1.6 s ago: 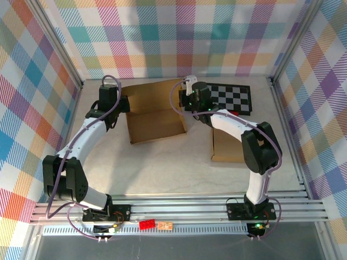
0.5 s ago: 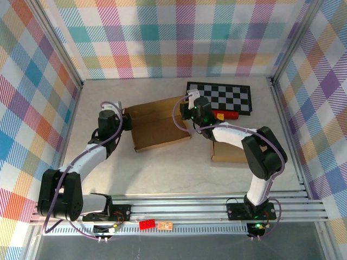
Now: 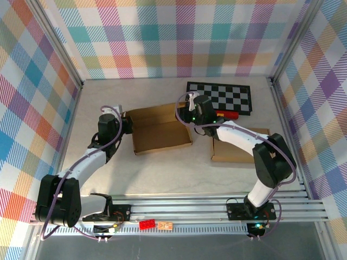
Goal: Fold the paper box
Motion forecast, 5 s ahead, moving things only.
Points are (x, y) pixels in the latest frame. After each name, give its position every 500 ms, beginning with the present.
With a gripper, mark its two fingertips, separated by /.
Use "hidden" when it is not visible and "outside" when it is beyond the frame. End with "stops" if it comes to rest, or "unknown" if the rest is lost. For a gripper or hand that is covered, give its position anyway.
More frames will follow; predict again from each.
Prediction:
brown cardboard box: (160, 129) (160, 132) (160, 134) (160, 134) (159, 135) (158, 137) (158, 139) (161, 135) (164, 132) stops
robot's left gripper: (129, 118)/(130, 118) (131, 118)/(131, 118) (130, 117)/(131, 117) (131, 117)/(131, 116) (131, 117)/(132, 117) (131, 118)/(133, 117) (131, 123)/(133, 122) (129, 135)/(136, 131) (128, 151)/(137, 142) (119, 100)/(130, 93) (132, 107)/(143, 106)
robot's right gripper: (176, 111)/(184, 110) (174, 114)/(188, 116) (189, 108)/(202, 117) (190, 103)/(197, 116) (185, 114)/(191, 123) (183, 120)/(188, 128) (182, 125)/(187, 131) (183, 131)/(189, 136) (184, 130)/(189, 135) (184, 130)/(191, 136) (185, 130)/(194, 137)

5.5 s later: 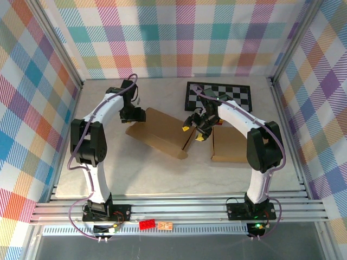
brown cardboard box: (162, 133) (161, 137) (160, 142) (160, 142) (160, 142) (159, 142) (159, 141) (156, 137) (154, 135) (154, 133) (157, 132)
robot's left gripper: (131, 122)/(142, 121) (128, 135)/(138, 133) (127, 149)/(136, 147) (127, 144)/(135, 141) (130, 147)/(135, 145) (129, 147)/(134, 145) (131, 146)/(131, 146) (128, 145)/(128, 145) (126, 146)/(126, 146) (126, 146)/(126, 146) (120, 140)/(123, 137)
robot's right gripper: (185, 131)/(195, 138) (186, 134)/(197, 141) (185, 138)/(196, 143) (185, 139)/(192, 143) (183, 137)/(191, 140) (183, 132)/(193, 136) (181, 132)/(192, 137) (177, 130)/(190, 136) (173, 126)/(183, 133) (166, 125)/(172, 132) (166, 124)/(171, 130)

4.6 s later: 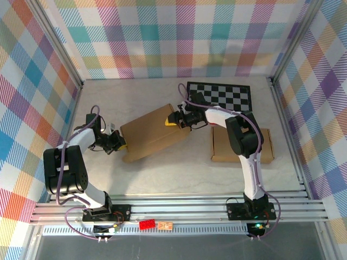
brown cardboard box: (153, 132) (157, 132) (164, 136) (170, 142) (171, 144) (171, 145) (173, 143) (177, 138) stops
robot's left gripper: (126, 146)/(126, 146) (118, 129)/(123, 127) (121, 99)/(130, 91) (165, 139)/(172, 155) (153, 141)/(158, 161) (152, 139)/(157, 155) (151, 139)/(156, 152) (153, 139)/(157, 149) (154, 139)/(158, 149) (155, 138)/(158, 147) (155, 137)/(159, 146)
robot's right gripper: (166, 125)/(171, 131) (167, 123)/(172, 130) (177, 126)/(181, 135) (186, 133)/(190, 143) (185, 136)/(190, 145) (185, 137)/(190, 147) (186, 132)/(193, 144) (201, 119)/(206, 132) (198, 125)/(202, 138) (205, 117)/(209, 133) (212, 115)/(219, 128)

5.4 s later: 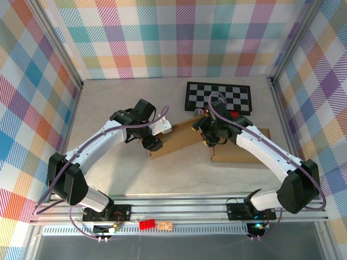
robot's right gripper: (195, 128)/(203, 139) (192, 127)/(198, 135) (192, 126)/(197, 133) (219, 102)/(228, 101) (209, 117)/(214, 111) (207, 117)/(211, 113) (206, 116)/(209, 114) (207, 116)/(208, 115) (207, 116)/(207, 116) stops

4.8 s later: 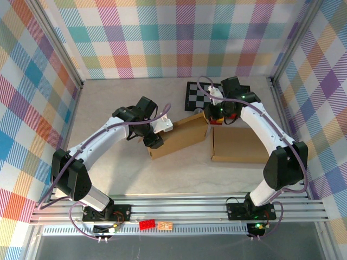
robot's left gripper: (156, 135)/(160, 143) (156, 134)/(160, 142) (153, 132)/(158, 141) (150, 125)/(159, 136) (137, 123)/(148, 129) (131, 134)/(138, 136) (135, 134)/(138, 135) (139, 134)/(139, 134) (140, 134)/(140, 134) (143, 134)/(143, 134) (143, 135)/(143, 135)

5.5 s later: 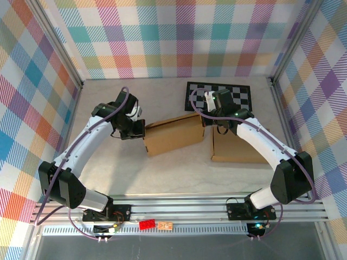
robot's left gripper: (143, 136)/(143, 136) (141, 136)/(141, 136) (141, 136)/(141, 136) (141, 136)/(141, 136) (140, 136)/(142, 136) (134, 132)/(140, 128) (137, 134)/(143, 127) (137, 141)/(143, 135) (139, 140)/(143, 137) stops
robot's right gripper: (202, 116)/(202, 116) (202, 119)/(212, 121) (203, 117)/(210, 132) (200, 115)/(204, 129) (200, 121)/(203, 131) (201, 123)/(204, 131) (200, 124)/(203, 132) (200, 124)/(203, 132) (201, 125)/(204, 132) (203, 125)/(206, 133) (203, 115)/(209, 128)

